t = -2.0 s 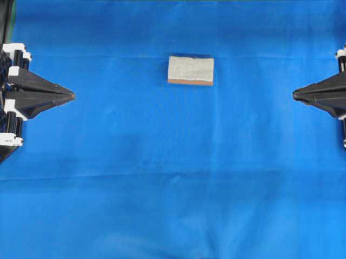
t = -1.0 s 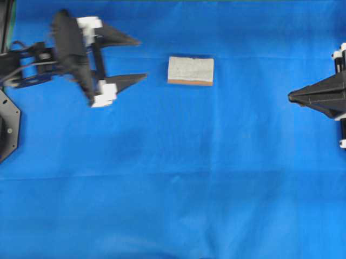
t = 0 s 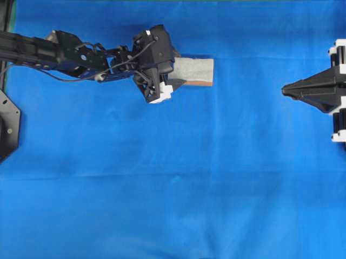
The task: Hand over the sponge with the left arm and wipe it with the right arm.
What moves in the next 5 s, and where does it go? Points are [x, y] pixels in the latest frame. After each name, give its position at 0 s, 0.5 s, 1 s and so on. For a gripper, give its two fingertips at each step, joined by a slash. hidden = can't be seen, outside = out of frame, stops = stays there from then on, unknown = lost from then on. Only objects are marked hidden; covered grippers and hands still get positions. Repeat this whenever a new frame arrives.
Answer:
grey and orange sponge: [191, 71] [191, 71] [183, 72] [178, 95] [176, 117] [176, 117] [176, 115] [175, 114] [175, 114] [174, 114] [181, 115]
robot's left gripper: [180, 52]/[188, 85] [180, 57]/[187, 87] [176, 58]/[180, 75] [171, 72]/[174, 93] [171, 109]/[174, 129] [171, 108]/[174, 129] [171, 107]/[174, 128] [171, 105]/[174, 126] [170, 106]/[173, 125] [170, 106]/[173, 125] [158, 97]/[161, 132]
robot's right gripper: [288, 96]/[287, 85] [287, 96]/[287, 85] [286, 96]/[286, 85] [281, 94]/[281, 83] [270, 95]/[270, 84] [239, 119]/[237, 86] [202, 129]/[202, 86] [187, 131]/[188, 89] [180, 135]/[183, 97] [180, 127]/[181, 101] [187, 127]/[189, 103]

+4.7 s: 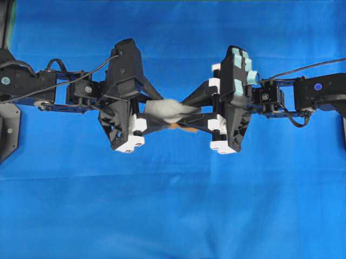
grey and orange sponge: [174, 114] [186, 115] [194, 118] [189, 126] [188, 120] [188, 102] [185, 128] [185, 132] [185, 140] [185, 148] [186, 132]
robot's left gripper: [170, 105]/[173, 126] [148, 93]/[150, 129] [139, 90]/[140, 127] stops
robot's right gripper: [180, 127]/[182, 102] [198, 128]/[199, 104] [202, 131]/[203, 109] [194, 139]/[196, 119] [192, 130]/[194, 112] [193, 104]/[198, 87] [191, 149]/[193, 131] [193, 120]/[197, 104] [195, 107]/[200, 91] [192, 163]/[193, 145] [192, 134]/[195, 117]

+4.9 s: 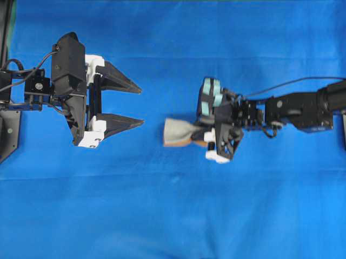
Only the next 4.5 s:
grey and orange sponge: [186, 133] [186, 125] [186, 120] stops
robot's left gripper: [141, 89]/[142, 125] [141, 89]/[142, 125] [141, 89]/[142, 125] [141, 90]/[142, 126] [141, 90]/[142, 126] [129, 84]/[130, 122] [80, 76]/[76, 118] [45, 82]/[39, 123] [50, 91]/[45, 128] [50, 91]/[45, 128]
robot's right gripper: [192, 138]/[195, 121] [193, 126]/[196, 110] [190, 138]/[196, 106] [188, 135]/[194, 102] [190, 132]/[194, 97] [215, 124]/[217, 82] [276, 117]/[275, 72] [312, 122]/[309, 78] [308, 127]/[306, 86] [308, 126]/[306, 85]

